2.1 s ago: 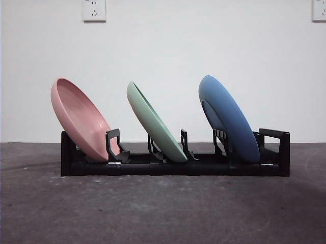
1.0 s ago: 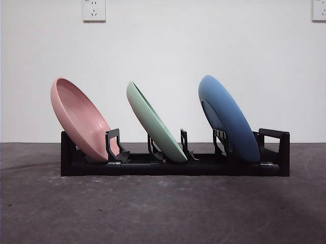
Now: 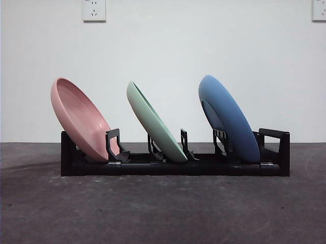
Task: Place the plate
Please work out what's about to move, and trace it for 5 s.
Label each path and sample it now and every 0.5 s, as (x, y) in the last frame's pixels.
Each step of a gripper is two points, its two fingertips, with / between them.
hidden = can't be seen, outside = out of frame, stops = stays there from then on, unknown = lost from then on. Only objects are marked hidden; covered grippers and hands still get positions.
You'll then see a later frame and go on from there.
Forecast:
blue plate: (229, 119) (229, 119) (229, 119) (229, 119) (227, 105) (223, 80) (230, 17) (274, 42) (230, 134) (170, 183) (157, 199)
right gripper: outside (268, 36)/(302, 58) (231, 39)/(260, 56) (200, 65)/(220, 73) (196, 66)/(208, 68) (199, 45)/(203, 45) outside outside (214, 138)/(223, 130) (160, 210)/(166, 199) (153, 230)/(158, 216)

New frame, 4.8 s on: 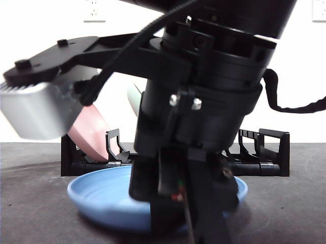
pink plate: (85, 120) (85, 120) (85, 120) (85, 120) (85, 120) (85, 120) (84, 120) (80, 101) (68, 70) (64, 44) (59, 21)
left gripper: outside outside outside outside (53, 64)/(82, 63) (48, 74)/(74, 78) (54, 81)/(67, 83) (55, 66)/(60, 68) (43, 36)/(47, 37) (35, 12)/(39, 14) outside
right gripper: (163, 236)/(164, 224) (137, 214)/(149, 200) (217, 2)/(226, 1) (258, 17)/(274, 24) (284, 27)/(304, 38) (286, 28)/(306, 39) stops

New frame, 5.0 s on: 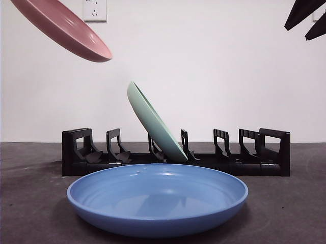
pink plate: (59, 20) (49, 20) (52, 35) (81, 108) (131, 158) (149, 182) (155, 190) stops
left gripper: outside outside outside (9, 121)/(18, 115) (51, 147)/(59, 143) (70, 171)/(78, 168) (58, 158)/(80, 146) (41, 105)/(75, 85) outside outside outside
right gripper: (286, 29)/(307, 39) (287, 30)/(307, 40) (287, 30)/(307, 40) (287, 30)/(307, 40) (285, 30)/(305, 40) (282, 29)/(302, 39) (281, 29)/(301, 40) (256, 31)/(276, 43) (178, 38)/(197, 54) (132, 60)/(151, 73) (120, 80)/(137, 87)

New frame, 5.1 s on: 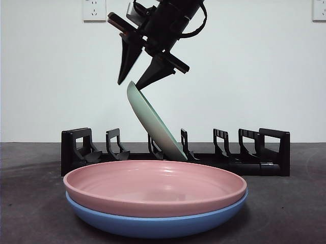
green plate: (155, 123) (153, 109) (151, 50) (157, 35) (163, 70) (178, 140) (167, 172) (155, 177) (156, 179) stops
right gripper: (119, 84)/(135, 90) (125, 74)/(129, 74) (123, 14)/(128, 13) outside outside (140, 123)/(149, 117) (123, 173)/(134, 165) (104, 123)/(128, 117) (173, 43)/(202, 41) (267, 49)/(290, 43) (301, 56)/(325, 47)

